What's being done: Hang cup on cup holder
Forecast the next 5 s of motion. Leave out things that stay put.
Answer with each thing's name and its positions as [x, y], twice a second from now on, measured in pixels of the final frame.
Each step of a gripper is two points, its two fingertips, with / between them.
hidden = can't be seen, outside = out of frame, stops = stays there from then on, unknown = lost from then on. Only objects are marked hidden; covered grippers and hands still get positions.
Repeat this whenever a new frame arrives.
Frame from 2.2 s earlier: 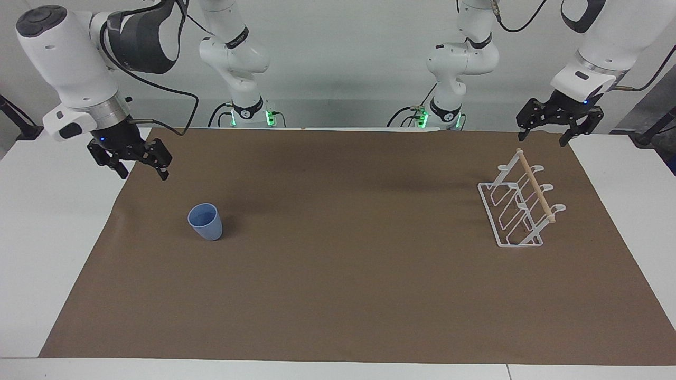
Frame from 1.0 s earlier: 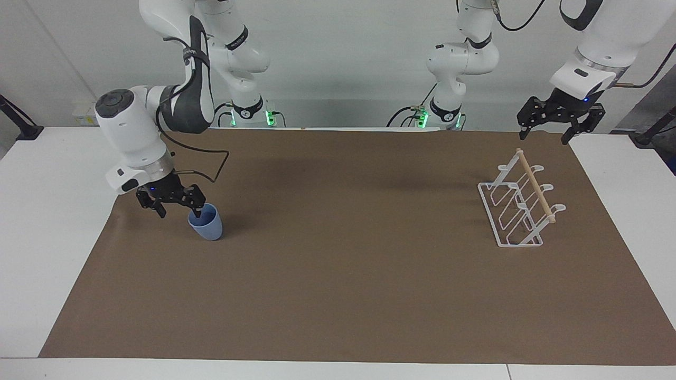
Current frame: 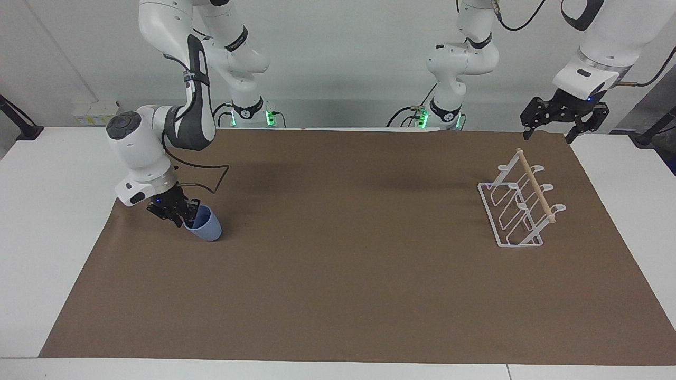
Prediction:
blue plastic cup: [203, 223] [193, 219] [198, 210] [248, 183] [336, 159] [388, 155] [417, 157] [415, 161] [413, 161] [412, 160] [421, 164]
robot's left gripper: [528, 137]/[568, 140] [529, 137]/[569, 140] [527, 137]/[567, 140] [523, 135]/[563, 142] [495, 132]/[532, 148] [473, 129]/[501, 154] [461, 132]/[484, 157] [434, 139]/[453, 165] [415, 155]/[432, 183] [405, 162]/[418, 184] [407, 163]/[419, 184]
robot's right gripper: [180, 226]/[193, 226] [175, 216]/[177, 216] [177, 209]/[178, 209] [220, 183]/[221, 183] [316, 161]/[317, 160] [371, 151]/[372, 151] [390, 160]/[391, 160] stops

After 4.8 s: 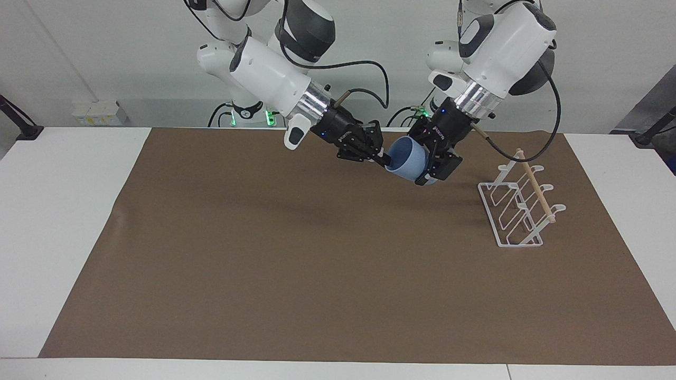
blue plastic cup: [411, 160] [442, 170] [497, 183] [544, 183] [565, 183] [560, 191] [542, 198] [517, 211] [508, 216] stops
robot's left gripper: [405, 162]/[418, 184] [435, 172]/[451, 194] [491, 182]/[510, 203] [544, 179]/[561, 198] [566, 177]/[579, 197] [566, 184]/[575, 203] [554, 189]/[563, 208] [555, 184]/[567, 207] [546, 171]/[573, 191] [539, 153]/[575, 167] [524, 139]/[561, 143]
robot's right gripper: [388, 164]/[389, 163] [378, 169]/[389, 163] [349, 187]/[352, 185] [279, 214]/[279, 214] [231, 216]/[232, 216] [209, 203]/[209, 203] [197, 195]/[223, 194] [192, 192]/[228, 191] [183, 179]/[221, 178] stops

